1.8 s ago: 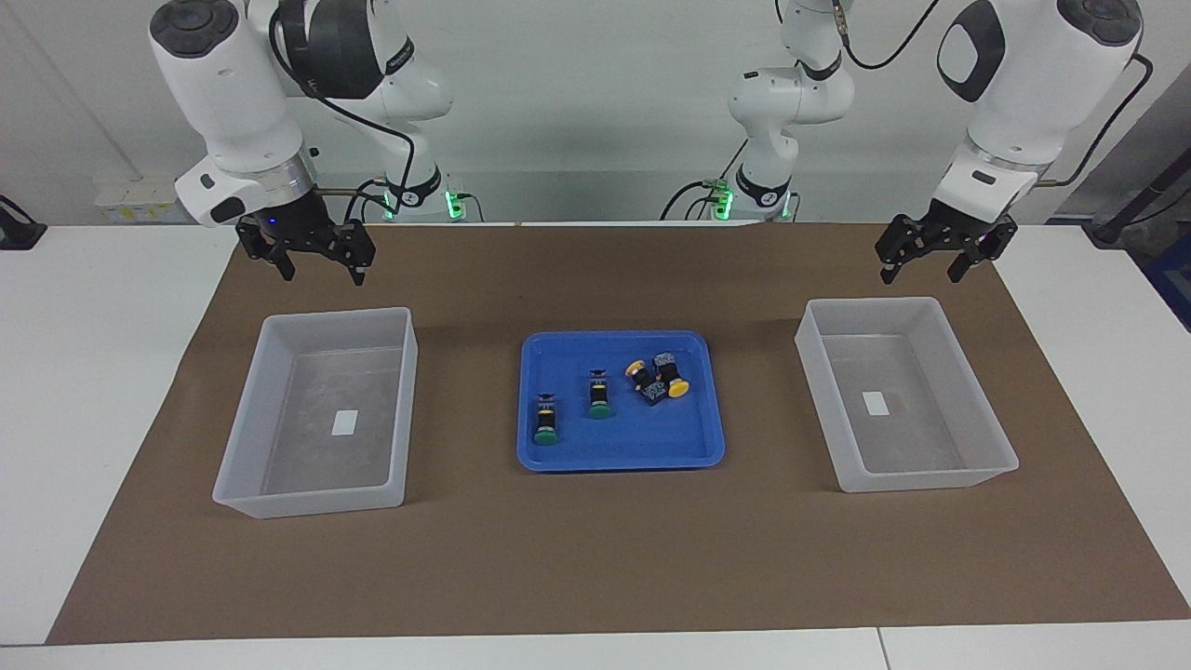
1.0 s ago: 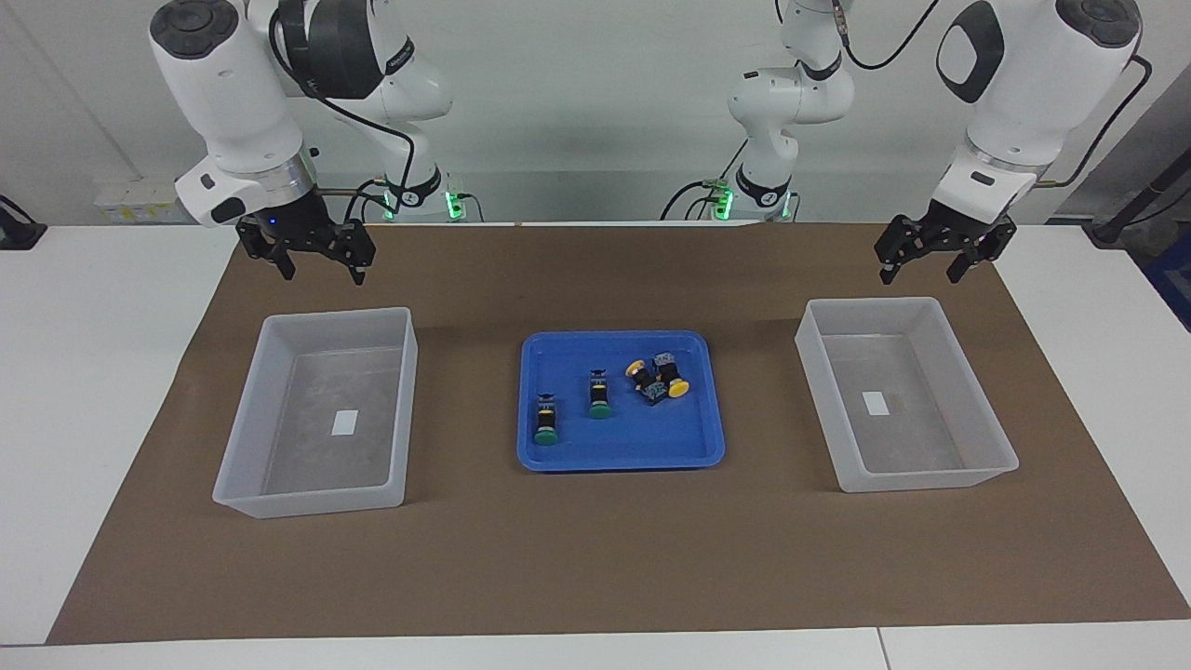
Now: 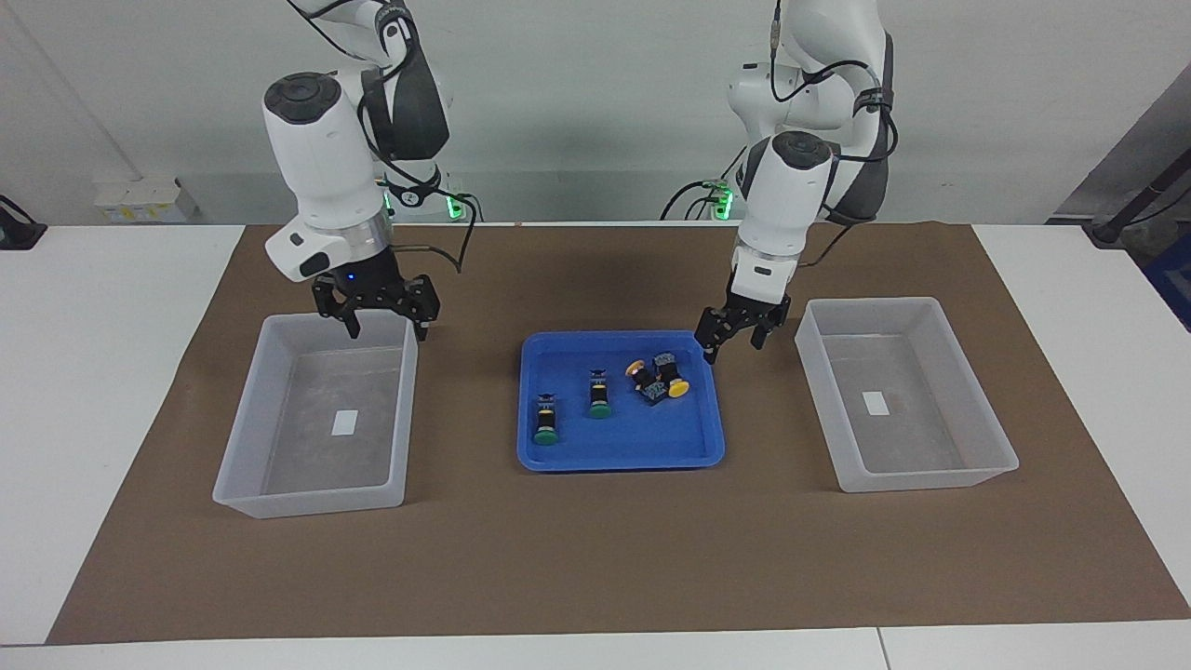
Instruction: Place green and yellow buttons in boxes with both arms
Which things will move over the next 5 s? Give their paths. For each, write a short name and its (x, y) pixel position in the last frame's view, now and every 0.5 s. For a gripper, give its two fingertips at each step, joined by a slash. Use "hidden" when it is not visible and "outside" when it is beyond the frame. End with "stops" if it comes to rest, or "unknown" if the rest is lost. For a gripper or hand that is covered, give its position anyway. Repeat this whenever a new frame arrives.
green button: (545, 421) (545, 421) (545, 421) (545, 421) (545, 421) (543, 422) (505, 421) (412, 434) (325, 448) (312, 457) (301, 460)
yellow button: (672, 376) (672, 376) (672, 376) (672, 376) (678, 378) (701, 378) (732, 376) (831, 373) (917, 373) (901, 388) (903, 391)
robot's left gripper: (714, 362)/(757, 348) (689, 367)/(730, 354) (663, 377)/(703, 364) (653, 382)/(685, 374) (663, 385)/(681, 380) (687, 387)/(706, 380) (787, 374)/(808, 368) (905, 369)/(927, 368) (900, 371)/(922, 371) (894, 371)/(930, 371) (841, 372)/(877, 371)
robot's right gripper: (354, 331)/(416, 333) (438, 382)/(495, 383) (504, 395)/(558, 396) (534, 410)/(572, 411) (535, 413)/(568, 414) (534, 418)/(552, 419) (411, 409)/(432, 413) (323, 420)/(345, 421) (328, 445)/(348, 444) (292, 450)/(312, 449) (289, 456)/(325, 454)

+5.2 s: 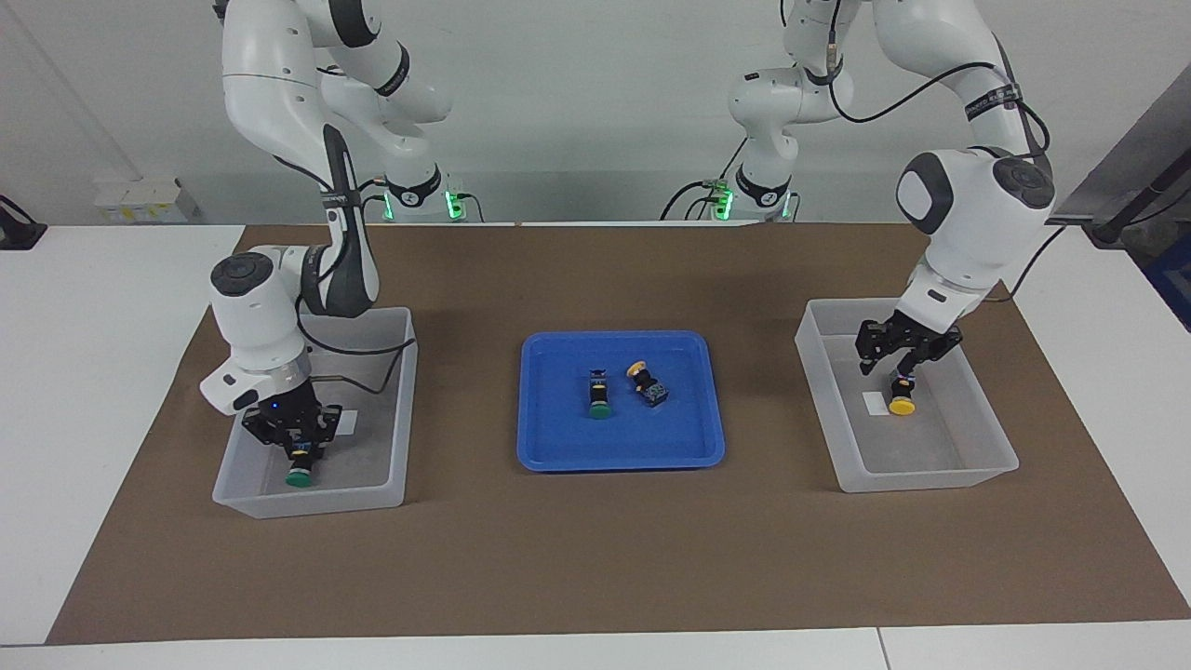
green button: (599, 395) (599, 395) (599, 395) (599, 395) (599, 395) (593, 396) (521, 396) (407, 405) (339, 419) (341, 439) (344, 440)
yellow button: (646, 381) (646, 381) (646, 381) (649, 382) (661, 383) (722, 376) (830, 368) (888, 368) (877, 394) (869, 406) (869, 408)
robot's left gripper: (789, 371)/(823, 368) (699, 375)/(727, 366) (645, 402)/(668, 389) (642, 403)/(659, 393) (647, 402)/(663, 393) (723, 395)/(741, 385) (832, 385)/(853, 379) (881, 394)/(903, 391) (873, 410)/(895, 408) (865, 422)/(886, 420) (865, 420)/(892, 419)
robot's right gripper: (285, 452)/(342, 448) (371, 405)/(431, 404) (489, 398)/(544, 392) (550, 404)/(601, 396) (562, 402)/(612, 394) (577, 405)/(604, 401) (505, 402)/(523, 402) (370, 415)/(390, 416) (330, 427)/(349, 428) (333, 444)/(355, 445) (309, 438)/(365, 440)

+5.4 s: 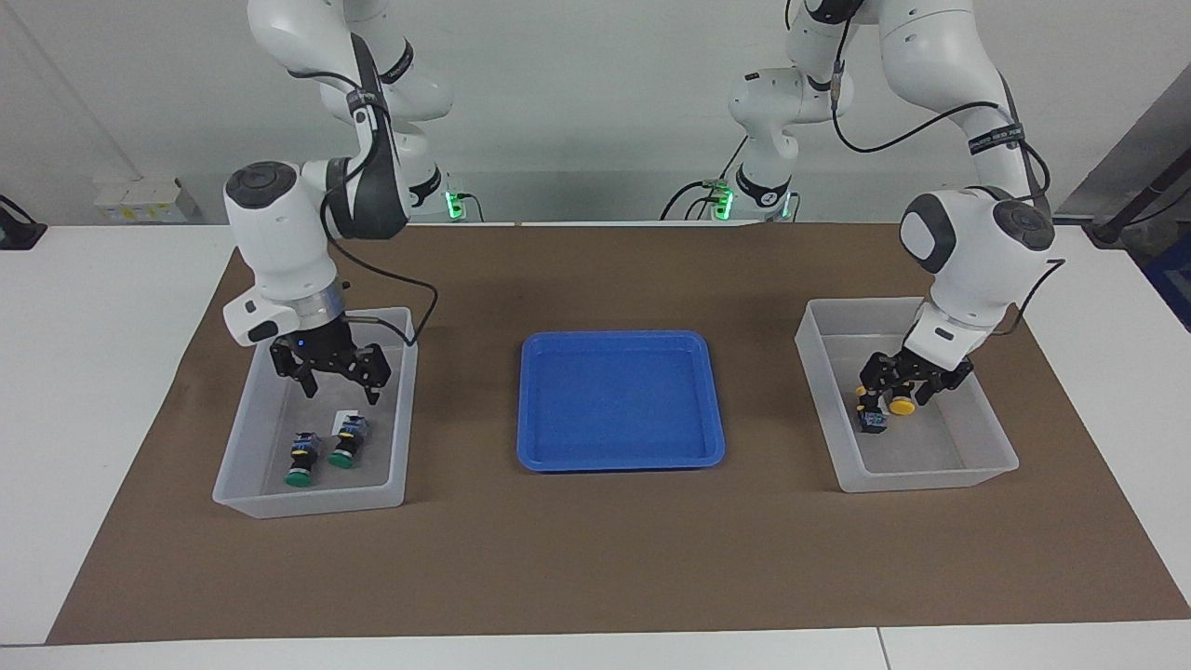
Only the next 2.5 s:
robot's left gripper: (873, 403)/(919, 402) (888, 357)/(938, 357) (899, 306)/(953, 307) (898, 291)/(961, 291) (895, 285)/(955, 281) (893, 284)/(953, 280)
robot's right gripper: (314, 396)/(372, 402) (282, 326)/(344, 335) (270, 285)/(333, 294) stops

